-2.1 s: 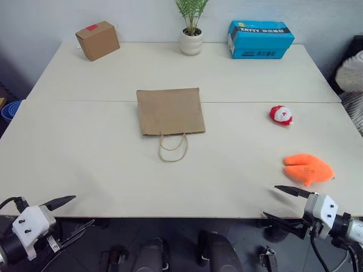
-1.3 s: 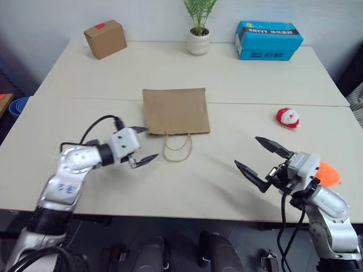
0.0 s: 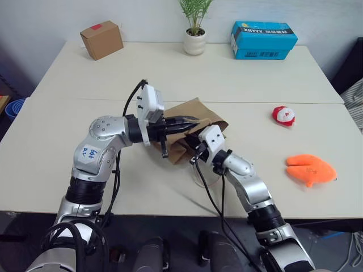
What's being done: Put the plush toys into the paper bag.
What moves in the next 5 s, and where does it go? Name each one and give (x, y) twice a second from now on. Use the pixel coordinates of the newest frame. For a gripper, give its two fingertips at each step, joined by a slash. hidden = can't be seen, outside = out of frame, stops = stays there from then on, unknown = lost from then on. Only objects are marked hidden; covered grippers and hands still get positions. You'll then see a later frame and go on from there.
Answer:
brown paper bag: (186, 130) (175, 131) (170, 128) (175, 134) (174, 138) (173, 138) (176, 138) (175, 138) (172, 139) (172, 142) (171, 142)
orange plush toy: (311, 169) (311, 169) (311, 169) (311, 169) (311, 169) (311, 169) (273, 163) (196, 148) (184, 145) (188, 147) (180, 146)
left gripper: (200, 120)/(199, 124) (188, 90)/(189, 93) (180, 63)/(181, 67) (188, 91)/(188, 95) (187, 106)/(187, 109) (187, 109)/(186, 112) (187, 107)/(186, 111) (192, 106)/(191, 110) (193, 107)/(193, 111) (187, 105)/(186, 108) (184, 105)/(183, 108)
right gripper: (186, 136)/(184, 140) (184, 143)/(180, 149) (194, 146)/(190, 151) (248, 150)/(232, 167) (341, 194)/(310, 208) (325, 165)/(305, 181) (279, 158)/(269, 168) (203, 144)/(195, 154) (188, 132)/(182, 145) (232, 139)/(219, 161) (320, 154)/(295, 164)

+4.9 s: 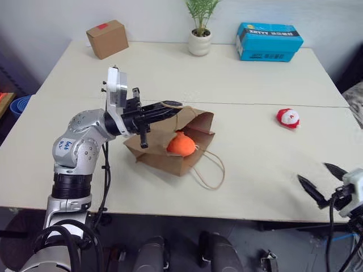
brown paper bag: (171, 142) (171, 145) (170, 145) (171, 145) (172, 146) (168, 146) (164, 146) (162, 146) (174, 145) (202, 136) (209, 135)
orange plush toy: (180, 145) (183, 147) (183, 147) (184, 147) (183, 150) (180, 151) (177, 152) (174, 153) (178, 153) (197, 139) (201, 137)
red and white Santa plush toy: (284, 116) (280, 114) (273, 112) (267, 110) (205, 138) (196, 139) (188, 140) (183, 141) (192, 140) (208, 130) (213, 129)
left gripper: (183, 104)/(182, 107) (188, 108)/(188, 112) (187, 108)/(186, 112) (187, 110)/(187, 113) (189, 111)/(189, 115) (190, 113)/(189, 117) (190, 116)/(189, 120) (189, 116)/(189, 120) (188, 112)/(188, 116) (182, 95)/(184, 103) (157, 117)/(164, 137)
right gripper: (324, 163)/(297, 175) (303, 116)/(286, 124) (276, 108)/(271, 117) (272, 114)/(269, 118) (214, 139)/(211, 145) (216, 144)/(210, 152) (218, 148)/(210, 159) (212, 156)/(206, 164) (212, 159)/(212, 161) (231, 131)/(232, 133) (270, 117)/(261, 136)

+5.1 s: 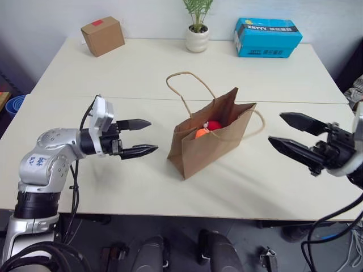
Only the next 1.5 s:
brown paper bag: (209, 135) (213, 134) (216, 138) (204, 158)
left gripper: (151, 124)/(159, 147) (178, 126)/(193, 150) (196, 133)/(206, 142) (179, 144)/(180, 147)
right gripper: (279, 114)/(268, 138) (287, 147)/(274, 179) (282, 147)/(266, 177) (290, 164)/(276, 201)

